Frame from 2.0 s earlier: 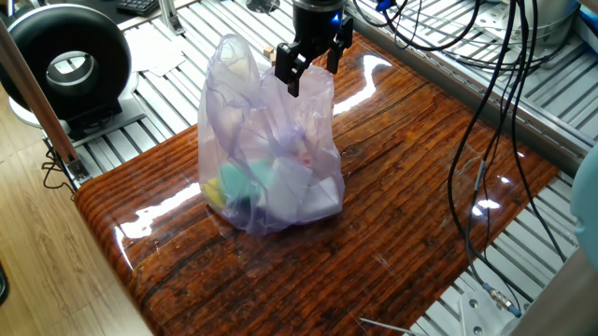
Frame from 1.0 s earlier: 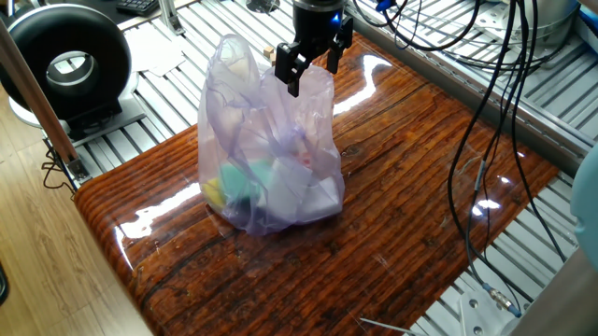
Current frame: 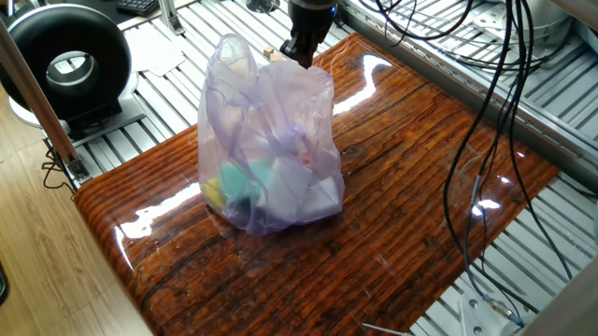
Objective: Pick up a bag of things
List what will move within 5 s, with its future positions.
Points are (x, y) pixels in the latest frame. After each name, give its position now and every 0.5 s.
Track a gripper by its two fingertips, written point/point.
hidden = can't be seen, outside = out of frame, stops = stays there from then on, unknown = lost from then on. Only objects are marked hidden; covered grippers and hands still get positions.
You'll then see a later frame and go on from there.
gripper: (304, 67)/(305, 66) (305, 67)/(306, 67) (314, 85)/(315, 85) (275, 97)/(276, 97) (257, 96)/(260, 96) (230, 94)/(262, 89) (218, 91)/(247, 86) (213, 90)/(243, 85) (213, 98)/(242, 90) (214, 107)/(242, 96) (216, 113)/(243, 100)

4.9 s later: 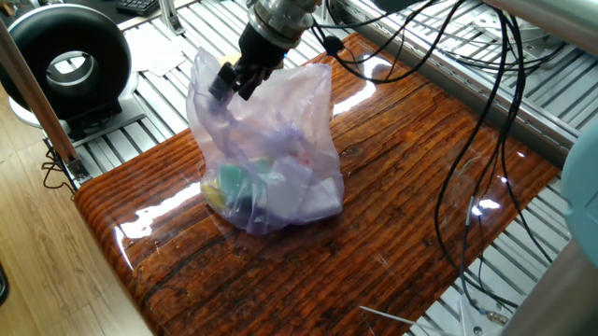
purple plastic bag of items: (267, 147) (267, 149) (268, 152) (273, 156) (275, 158) (277, 156) (278, 153) (278, 146) (279, 135) (281, 121) (283, 108)
gripper: (215, 111)/(243, 98) (217, 116)/(243, 102) (222, 124)/(247, 109) (250, 139)/(272, 120) (271, 144)/(288, 125) (279, 139)/(288, 129) (288, 134)/(289, 134) (288, 127)/(288, 126) (289, 113)/(289, 113) (290, 99)/(291, 99) (292, 87)/(292, 87)

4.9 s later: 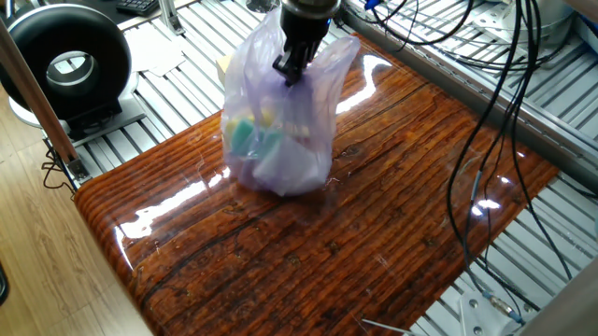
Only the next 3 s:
purple plastic bag of items: (282, 110) (285, 100) (290, 93) (294, 88) (299, 83) (304, 80) (311, 79)
gripper: (292, 88)/(292, 88) (295, 78)/(295, 78) (300, 70)/(300, 70) (304, 65)/(304, 65) (309, 59)/(309, 59) (316, 56)/(316, 55) (322, 54)/(322, 54)

